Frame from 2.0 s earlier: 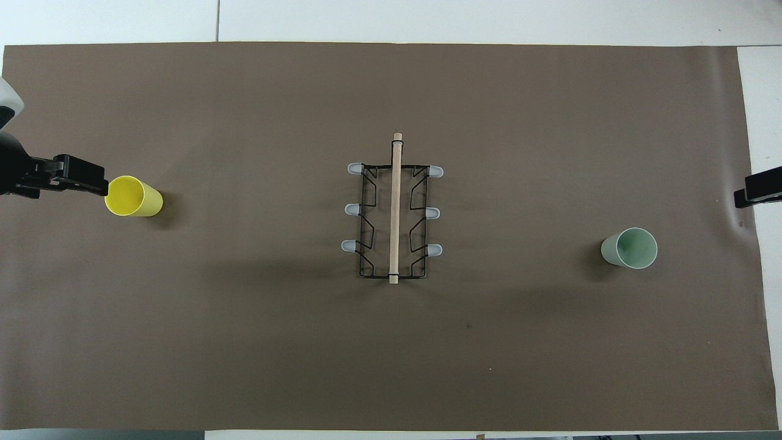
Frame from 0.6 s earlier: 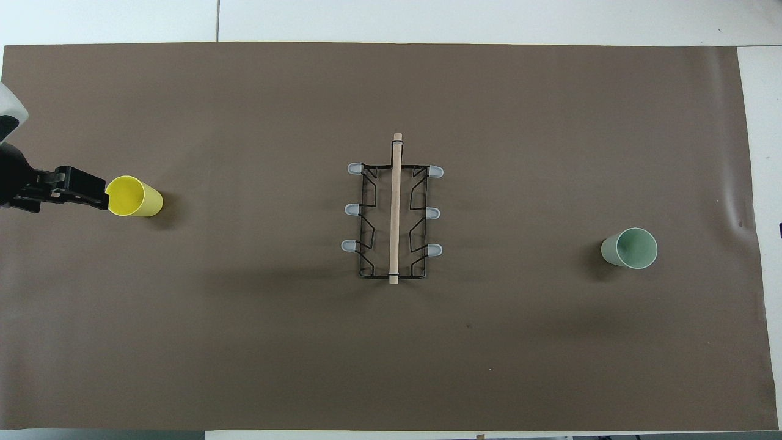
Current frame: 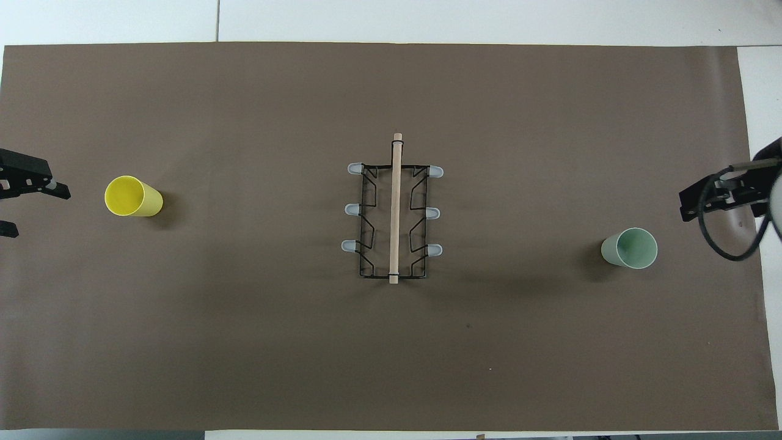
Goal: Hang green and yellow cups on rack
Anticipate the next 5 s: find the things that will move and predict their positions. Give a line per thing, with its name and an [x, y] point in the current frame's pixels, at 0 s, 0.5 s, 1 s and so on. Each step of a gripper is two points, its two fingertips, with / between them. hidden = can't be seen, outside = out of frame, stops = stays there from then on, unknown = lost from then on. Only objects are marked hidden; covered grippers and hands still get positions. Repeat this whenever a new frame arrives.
yellow cup: [133, 197] [133, 197] [133, 197] [133, 197] [133, 197] [134, 196] [135, 190] [126, 180] [138, 168] [202, 171] [276, 210]
green cup: [629, 248] [629, 248] [629, 248] [629, 248] [629, 248] [629, 248] [629, 248] [629, 248] [632, 248] [645, 252] [677, 238]
robot's left gripper: [61, 192]/[13, 229] [81, 162]/[63, 213] [79, 167]/[77, 214] [108, 190]/[119, 229] [115, 189]/[130, 227] [135, 186]/[152, 223] [142, 183]/[159, 218] [137, 167]/[150, 194] [124, 147]/[135, 181] [200, 147]/[197, 183] [264, 179]/[252, 213]
robot's right gripper: [753, 208]/[687, 213] [688, 199]/[630, 218] [639, 213]/[593, 242] [614, 205]/[587, 246] [603, 207]/[589, 250] [594, 218]/[590, 261] [606, 229]/[606, 271] [616, 225]/[619, 267] [627, 229]/[631, 271] [640, 237]/[639, 268] [674, 220]/[660, 250]

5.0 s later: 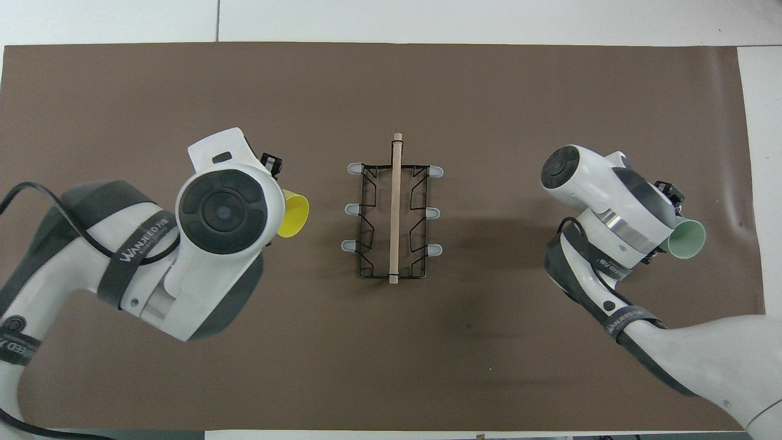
yellow cup: [281, 213] [306, 240] [313, 238] [329, 236] [349, 241] hidden [357, 247] stops
green cup: [679, 237] hidden [664, 215] [649, 208] [620, 191] [558, 201] [475, 235] [442, 237] [437, 241] [431, 252] [429, 250]
robot's left gripper: [267, 181]/[255, 215] [303, 216]/[289, 248] [309, 215]/[296, 247] [326, 212]/[315, 245] [345, 220]/[332, 256] [334, 204]/[310, 253] [258, 188]/[211, 222] [178, 185]/[124, 202] [106, 194]/[44, 204] [90, 207]/[25, 215] [91, 207]/[27, 215]
robot's right gripper: [680, 218]/[664, 247] [686, 219]/[659, 240] [664, 207]/[644, 229] [635, 198]/[621, 220] [606, 178]/[601, 200] [530, 185]/[533, 209] [457, 215]/[451, 246] [430, 215]/[421, 246] [425, 220]/[415, 251] [421, 232]/[411, 262] [435, 221]/[421, 263]

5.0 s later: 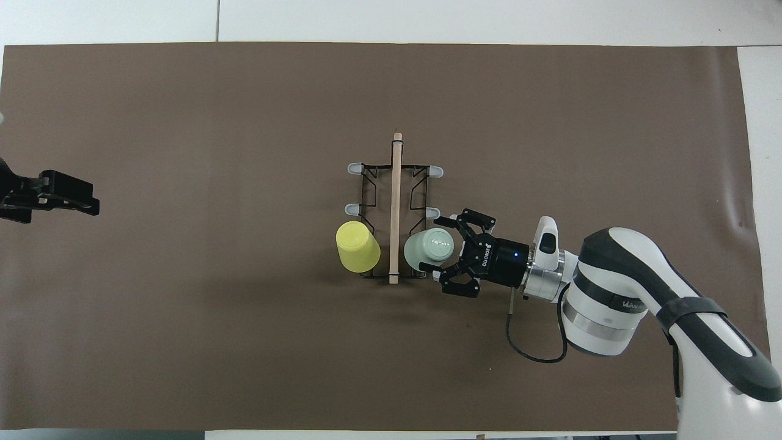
robot's right gripper: [433, 222]/[421, 264] [474, 205]/[462, 248] [534, 172]/[525, 205] [615, 166]/[587, 187] [705, 168]/[654, 181] [759, 205]/[697, 210] outside/[724, 212] outside/[729, 206] outside/[726, 198] stops

